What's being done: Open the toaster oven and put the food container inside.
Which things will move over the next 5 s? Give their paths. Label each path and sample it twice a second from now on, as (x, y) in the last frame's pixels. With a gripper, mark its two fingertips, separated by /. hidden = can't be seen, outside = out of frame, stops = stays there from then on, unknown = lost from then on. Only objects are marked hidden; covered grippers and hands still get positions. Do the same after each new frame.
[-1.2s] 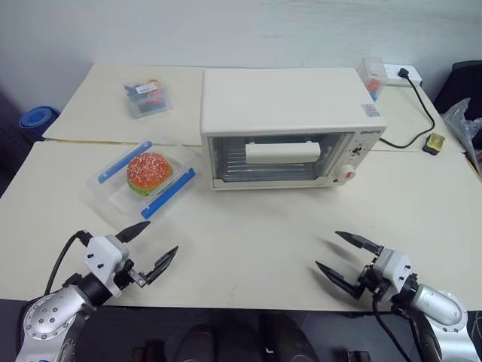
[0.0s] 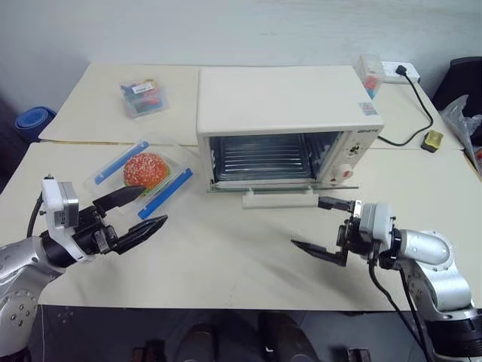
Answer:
glass toaster oven door with white handle: (276, 189) (278, 201) (276, 213) (275, 219) (278, 219) (275, 219) (272, 219) (272, 219) (272, 219) (274, 220) (279, 221)
clear food container with blue clips: (142, 182) (144, 181) (145, 181) (147, 181) (151, 179) (151, 181) (154, 188) (200, 198) (247, 208) (264, 207) (270, 207)
toy hamburger: (146, 173) (149, 172) (149, 172) (151, 172) (155, 170) (154, 173) (158, 183) (200, 191) (242, 200) (265, 201) (271, 203)
left gripper: (146, 187)/(168, 216) (209, 181)/(211, 188) (233, 206)/(233, 209) (152, 232)/(153, 235) (47, 238)/(50, 241) (91, 194)/(93, 197) (118, 197)/(118, 200) (160, 194)/(160, 197) (201, 191)/(201, 194) (218, 180)/(218, 184) (199, 202)/(199, 205)
right gripper: (304, 199)/(291, 241) (315, 209)/(301, 250) (349, 209)/(328, 245) (340, 198)/(321, 237) (311, 182)/(297, 227) (322, 185)/(307, 227) (331, 190)/(313, 231) (346, 198)/(324, 237) (360, 207)/(336, 243) (359, 190)/(330, 226) (336, 237)/(323, 257)

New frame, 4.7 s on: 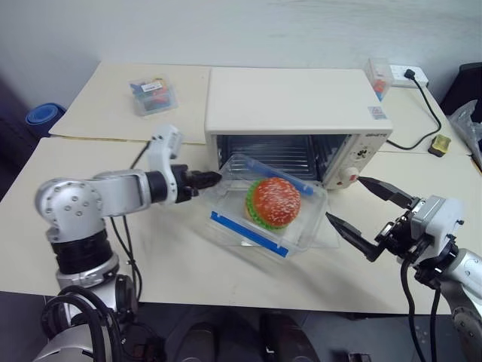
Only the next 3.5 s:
glass toaster oven door with white handle: (276, 220) (281, 221) (278, 220) (278, 220) (278, 220) (278, 215) (279, 186) (282, 160)
clear food container with blue clips: (268, 207) (271, 207) (277, 189) (278, 161) (279, 155) stops
toy hamburger: (273, 203) (270, 204) (276, 184) (277, 156) (277, 148) stops
left gripper: (221, 175)/(221, 179) (184, 219)/(184, 222) (235, 211)/(235, 214) (250, 186)/(251, 189) (207, 195)/(211, 210) (174, 196)/(180, 237) (166, 174)/(181, 206) (148, 211)/(165, 243)
right gripper: (357, 177)/(325, 213) (322, 278)/(321, 287) (305, 232)/(305, 236) (296, 186)/(296, 189) (329, 190)/(329, 193) (337, 224)/(337, 227) (323, 191)/(321, 199) (328, 186)/(319, 213)

